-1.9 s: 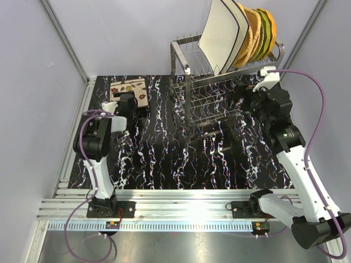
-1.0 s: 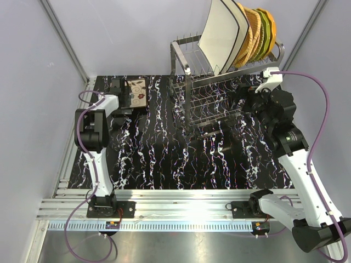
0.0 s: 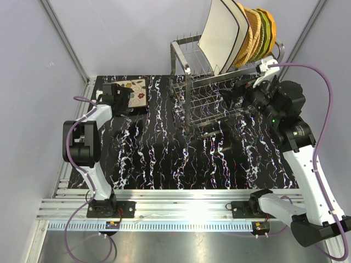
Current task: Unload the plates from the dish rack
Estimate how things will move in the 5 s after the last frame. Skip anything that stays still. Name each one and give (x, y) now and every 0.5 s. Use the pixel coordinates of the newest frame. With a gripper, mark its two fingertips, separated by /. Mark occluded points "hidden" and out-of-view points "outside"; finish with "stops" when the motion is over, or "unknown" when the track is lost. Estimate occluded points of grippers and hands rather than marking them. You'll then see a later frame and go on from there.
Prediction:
white square plate with black rim: (219, 32) (219, 32) (219, 32) (219, 32) (219, 32) (218, 32) (217, 33) (218, 31) (218, 29) (219, 26) (219, 20)
robot's left gripper: (130, 109)/(132, 92) (121, 115)/(130, 101) (99, 125)/(116, 118) (98, 139)/(116, 133) (97, 144)/(115, 139) (97, 145)/(115, 140) (97, 145)/(115, 140) (97, 145)/(115, 140) (97, 144)/(115, 139) (98, 143)/(116, 139) (100, 141)/(118, 137)
robot's right gripper: (221, 90)/(240, 81) (221, 76)/(241, 71) (221, 57)/(242, 55) (220, 51)/(238, 51) (219, 50)/(234, 49) (221, 49)/(229, 48) (225, 46)/(227, 46) (225, 45)/(227, 44) (227, 38)/(229, 38) (228, 34)/(231, 33) (228, 26)/(231, 26)

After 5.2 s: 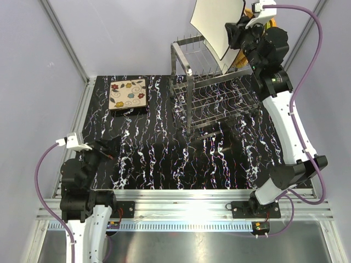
white square plate with black rim: (219, 18) (211, 21) (200, 35) (187, 58) (175, 89) (165, 103) (158, 109) (160, 113) (157, 111) (152, 107) (145, 98)
robot's left gripper: (103, 139)/(120, 135) (109, 132)/(124, 129) (115, 126)/(128, 126) (124, 115)/(132, 117) (133, 113)/(137, 117) (137, 118)/(139, 121) (140, 123)/(140, 124) (141, 127)/(141, 127) (140, 126)/(140, 126) (136, 123)/(136, 123) (130, 115)/(130, 115)
robot's right gripper: (227, 23)/(230, 23) (221, 26)/(223, 26) (213, 39)/(215, 39) (200, 66)/(201, 65) (190, 98)/(191, 97) (182, 110)/(182, 108) (176, 108)/(177, 107) (174, 108)/(178, 101) (176, 108)/(182, 96) (185, 108)/(193, 91) (195, 103)/(205, 85)

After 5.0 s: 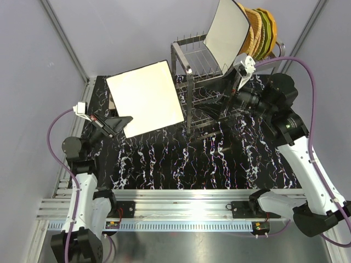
white square plate with black rim: (146, 99) (129, 87) (115, 88) (118, 97) (118, 91) (121, 84) (122, 90) (123, 90) (124, 91) (126, 92) (127, 93)
robot's left gripper: (130, 116)/(130, 116) (119, 105)/(119, 105) (111, 105)/(111, 105) (118, 109)/(118, 109) (120, 103)/(120, 102) (125, 95)/(125, 95) (128, 100)/(128, 100) (129, 98)/(128, 95) (131, 99)/(130, 92) (134, 103)/(132, 90) (137, 107)/(135, 92)
robot's right gripper: (195, 104)/(205, 85) (200, 98)/(213, 83) (204, 100)/(220, 90) (210, 113)/(227, 106) (212, 112)/(230, 106) (214, 112)/(232, 106) (215, 111)/(233, 106) (216, 111)/(234, 105) (217, 110)/(235, 105) stops

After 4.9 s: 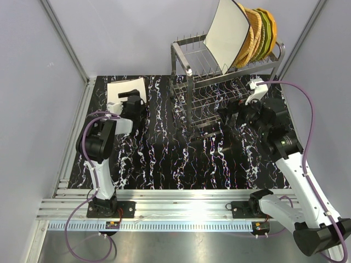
robot's left gripper: (136, 105)/(135, 90) (139, 110)/(137, 95) (136, 113)/(134, 96) (131, 109)/(131, 92) (128, 108)/(129, 92) (128, 106)/(131, 90) (121, 106)/(129, 90) (113, 118)/(128, 109) (111, 127)/(127, 123) (109, 134)/(126, 131) (109, 134)/(126, 131)
robot's right gripper: (219, 110)/(237, 104) (220, 110)/(239, 104) (221, 110)/(239, 105) (221, 110)/(239, 105) (221, 110)/(239, 105) (218, 114)/(236, 103) (218, 99)/(235, 86) (217, 71)/(237, 62) (223, 51)/(244, 48) (230, 46)/(247, 47) (228, 45)/(242, 45)

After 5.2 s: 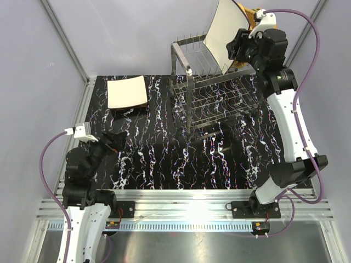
white square plate with black rim: (227, 32) (225, 32) (225, 32) (224, 31) (227, 24) (230, 16) (226, 17) (213, 20) (190, 39) (174, 60) (168, 71)
robot's left gripper: (109, 134)/(126, 131) (109, 134)/(126, 131) (110, 133)/(127, 131) (111, 132)/(127, 130) (111, 132)/(127, 130) (114, 128)/(129, 126) (125, 117)/(133, 114) (133, 107)/(135, 103) (147, 97)/(147, 91) (156, 93)/(156, 86) (156, 87)/(154, 81)
robot's right gripper: (228, 46)/(239, 45) (227, 49)/(236, 48) (232, 42)/(234, 42) (232, 42)/(234, 41) (237, 33)/(239, 32) (241, 22)/(244, 21) (237, 22)/(239, 22) (224, 26)/(225, 26) (202, 46)/(203, 47) (187, 66)/(188, 67) (181, 77)/(183, 77)

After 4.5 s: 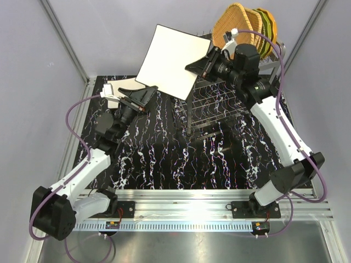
white square plate with black rim: (173, 62) (168, 72) (165, 73) (160, 76) (148, 85) (131, 89) (124, 92) (124, 93) (122, 85) stops
robot's left gripper: (156, 93)/(156, 86) (156, 87)/(154, 81) (156, 86)/(155, 84) (155, 89)/(154, 88) (141, 95)/(140, 95) (125, 100)/(124, 100) (118, 104)/(118, 103) (120, 101)/(119, 100) (118, 94)/(118, 93) stops
robot's right gripper: (187, 67)/(188, 68) (181, 77)/(182, 78) (177, 78)/(179, 78) (175, 79)/(181, 81) (175, 82)/(186, 77) (181, 89)/(191, 73) (185, 95)/(195, 76) (187, 96)/(197, 77) stops

